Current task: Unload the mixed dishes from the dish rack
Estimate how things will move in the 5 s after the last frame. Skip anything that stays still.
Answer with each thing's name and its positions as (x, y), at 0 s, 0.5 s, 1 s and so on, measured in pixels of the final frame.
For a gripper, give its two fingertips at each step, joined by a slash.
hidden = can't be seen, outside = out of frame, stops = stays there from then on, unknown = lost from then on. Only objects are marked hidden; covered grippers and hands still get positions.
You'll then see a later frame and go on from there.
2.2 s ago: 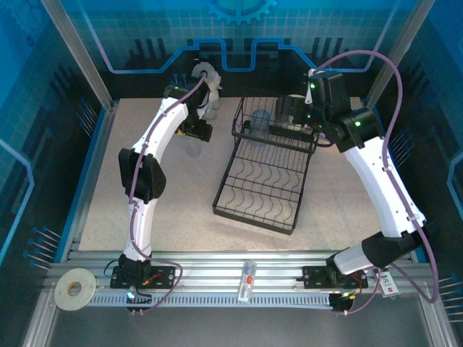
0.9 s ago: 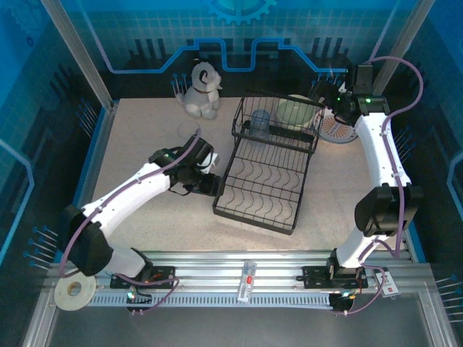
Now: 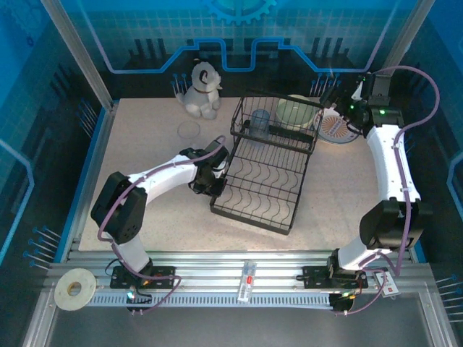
black wire dish rack: (265, 161) (257, 162) (254, 158) (254, 157) (253, 156) (253, 158) (251, 158) (248, 159) (249, 160) (250, 163) (252, 167)
translucent blue cup: (259, 127) (258, 128) (258, 127) (259, 125) (260, 124) (260, 126) (258, 127) (255, 128) (253, 131) (258, 134) (263, 140)
robot's left gripper: (215, 194)/(216, 194) (201, 187)/(201, 187) (196, 177)/(196, 177) (195, 170)/(196, 170) (195, 170)/(196, 170) (195, 173)/(195, 173) (195, 175)/(195, 175) (192, 176)/(192, 176) (192, 176)/(192, 176) (194, 174)/(194, 174) (200, 158)/(204, 162)
robot's right gripper: (325, 99)/(347, 113) (329, 102)/(348, 119) (325, 111)/(341, 129) (319, 117)/(331, 132) (308, 106)/(308, 108) (282, 101)/(282, 102) (269, 101)/(269, 102) (264, 117)/(264, 117) (264, 126)/(264, 127) (268, 131)/(268, 132) (271, 147)/(272, 147)

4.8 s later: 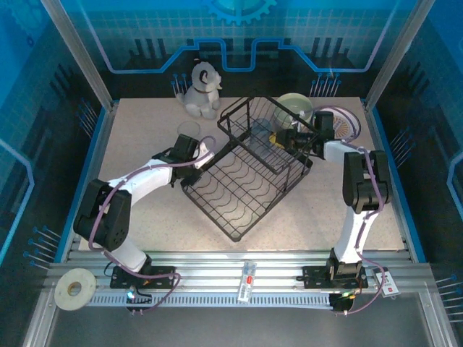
black wire dish rack: (251, 165) (252, 171) (254, 170) (254, 168) (254, 168) (252, 168) (247, 168) (245, 168) (244, 169) (241, 170) (237, 171)
translucent blue cup: (260, 137) (266, 146) (268, 145) (266, 143) (266, 143) (263, 143) (255, 145) (253, 147) (251, 147) (247, 149) (242, 154)
robot's left gripper: (196, 170)/(198, 172) (204, 153)/(209, 157) (199, 148)/(214, 159) (211, 171)/(230, 183) (223, 175)/(241, 183) (228, 175)/(246, 182) (229, 175)/(247, 182) (231, 172)/(249, 179) (236, 175)/(252, 187) (233, 169)/(251, 182) (227, 162)/(247, 171)
robot's right gripper: (269, 139)/(270, 140) (277, 149)/(278, 150) (283, 138)/(284, 139) (284, 133)/(285, 135) (285, 126)/(286, 128) (274, 129)/(275, 131) (265, 140)/(266, 142) (266, 143)/(267, 144) (261, 135)/(262, 137) (252, 135)/(253, 137) (246, 153)/(247, 155)

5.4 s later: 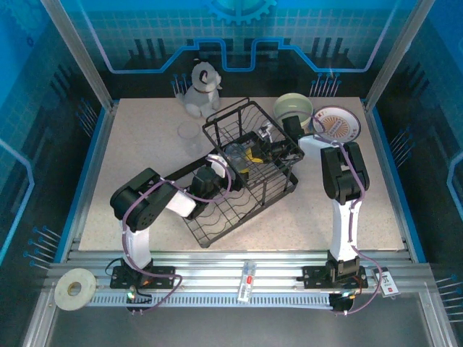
translucent blue cup: (237, 158) (236, 158) (235, 158) (234, 158) (229, 163) (225, 167) (221, 169) (217, 170) (204, 172) (189, 170) (183, 156)
robot's left gripper: (226, 162)/(246, 170) (226, 159)/(247, 166) (228, 157)/(247, 162) (230, 157)/(246, 162) (229, 162)/(244, 168) (223, 168)/(239, 174) (219, 169)/(235, 174) (213, 170)/(229, 175) (199, 172)/(216, 177) (183, 174)/(201, 176) (167, 157)/(186, 154)
robot's right gripper: (245, 156)/(247, 158) (245, 158)/(247, 160) (246, 159)/(247, 161) (248, 158)/(249, 160) (252, 150)/(254, 153) (256, 144)/(257, 148) (260, 140)/(262, 143) (264, 134)/(267, 138) (271, 125)/(274, 130) (283, 98)/(283, 107) (294, 70)/(295, 81)

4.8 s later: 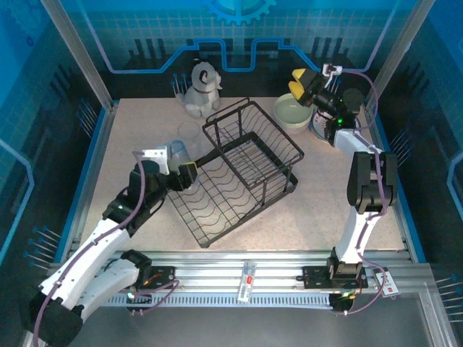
translucent blue cup: (182, 166) (185, 141) (190, 119) (204, 110) (211, 109) (216, 108) (218, 106) (227, 90) (244, 81) (247, 89) (250, 95)
robot's left gripper: (174, 165)/(192, 164) (167, 142)/(185, 136) (188, 124)/(199, 112) (210, 118)/(214, 100) (220, 117)/(223, 97) (222, 115)/(224, 95) (220, 111)/(225, 88) (209, 100)/(213, 79) (214, 98)/(235, 93) (229, 103)/(254, 108) (230, 103)/(251, 107)
robot's right gripper: (293, 73)/(289, 84) (290, 67)/(307, 67) (257, 105)/(280, 90) (235, 136)/(253, 110) (232, 123)/(243, 108) (238, 109)/(239, 108) (240, 104)/(240, 104) (250, 93)/(250, 92) (264, 85)/(265, 85) (269, 95)/(270, 95) (268, 100)/(269, 100)

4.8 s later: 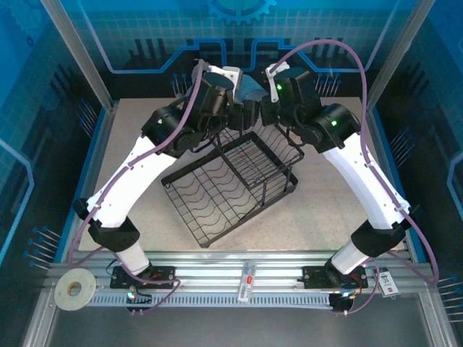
translucent blue cup: (250, 94) (250, 95) (252, 96) (239, 93) (197, 82) (177, 101) (185, 111) (186, 116) (186, 122) (187, 126) (187, 127)
robot's left gripper: (229, 103)/(252, 106) (233, 104)/(247, 106) (237, 105)/(240, 105) (234, 103)/(236, 103) (183, 92)/(184, 91) (166, 112)/(167, 111) (172, 118)/(174, 118) (173, 122)/(174, 122) (174, 128)/(175, 127) (174, 130)/(175, 130) (175, 131)/(178, 130)
robot's right gripper: (269, 100)/(269, 99) (268, 99)/(269, 99) (265, 100)/(266, 99) (248, 101)/(281, 90) (255, 96)/(289, 84) (256, 108)/(289, 95) (258, 115)/(290, 102) (258, 117)/(290, 104) (256, 121)/(288, 107) (258, 142)/(286, 128) (257, 146)/(285, 133)

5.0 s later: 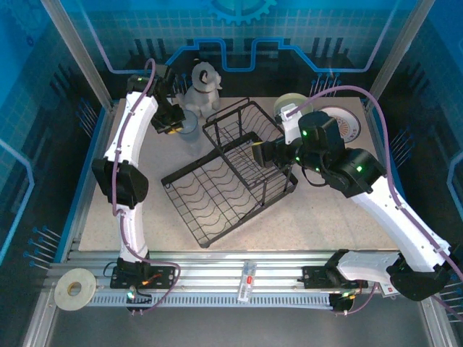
black wire dish rack: (234, 171) (234, 171) (234, 171) (234, 171) (234, 170) (234, 166) (242, 160) (251, 159) (256, 160) stops
robot's left gripper: (175, 131)/(177, 130) (174, 131)/(183, 128) (155, 140)/(173, 132) (149, 169)/(165, 159) (154, 168)/(168, 159) (165, 176)/(179, 168) (178, 178)/(192, 169) (191, 185)/(205, 177) (183, 185)/(200, 177) (143, 149)/(167, 136) (137, 169)/(162, 163)
robot's right gripper: (257, 146)/(285, 133) (257, 145)/(285, 133) (296, 136)/(326, 139) (301, 181)/(326, 194) (294, 175)/(316, 191) (290, 166)/(311, 182) (301, 143)/(320, 161) (306, 139)/(325, 157) (317, 134)/(335, 152) (322, 131)/(343, 146) (325, 145)/(349, 156)

